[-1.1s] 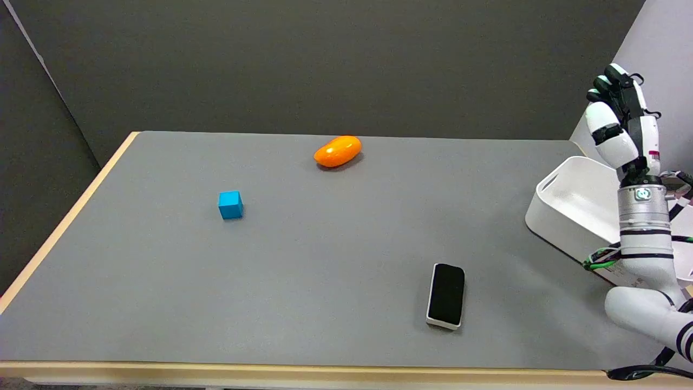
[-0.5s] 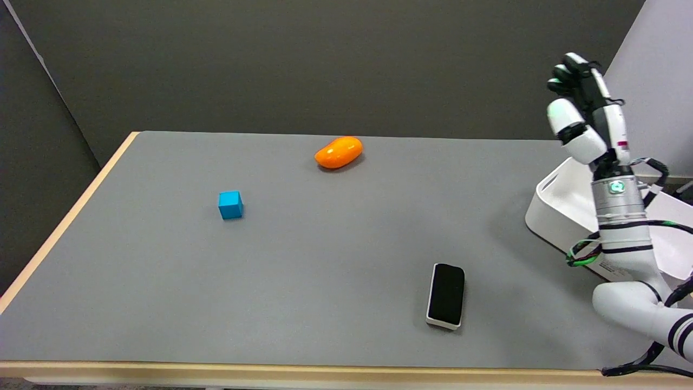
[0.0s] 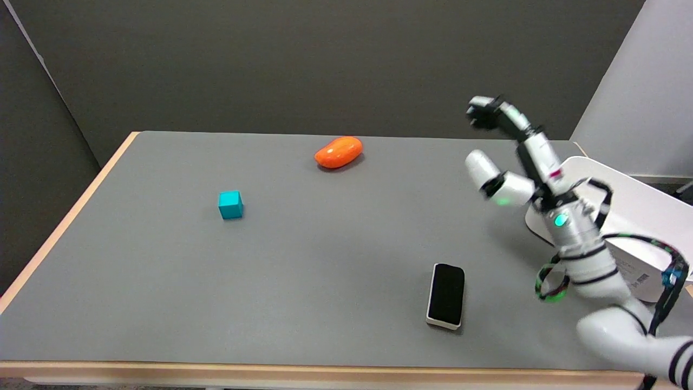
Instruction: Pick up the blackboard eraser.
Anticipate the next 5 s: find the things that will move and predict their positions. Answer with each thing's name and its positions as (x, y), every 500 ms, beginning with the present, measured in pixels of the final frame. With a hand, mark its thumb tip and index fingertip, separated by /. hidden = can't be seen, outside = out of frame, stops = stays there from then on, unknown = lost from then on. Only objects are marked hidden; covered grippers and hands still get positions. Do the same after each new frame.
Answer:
white five-fingered robot hand: (471, 155)/(472, 102) (437, 247)/(445, 178) (432, 292)/(445, 205) (434, 308)/(446, 219) (436, 320)/(446, 232) (438, 324)/(445, 238) (439, 327)/(443, 243) (440, 329)/(442, 246) (441, 332)/(441, 249) (441, 328)/(441, 252) (439, 324)/(443, 254)

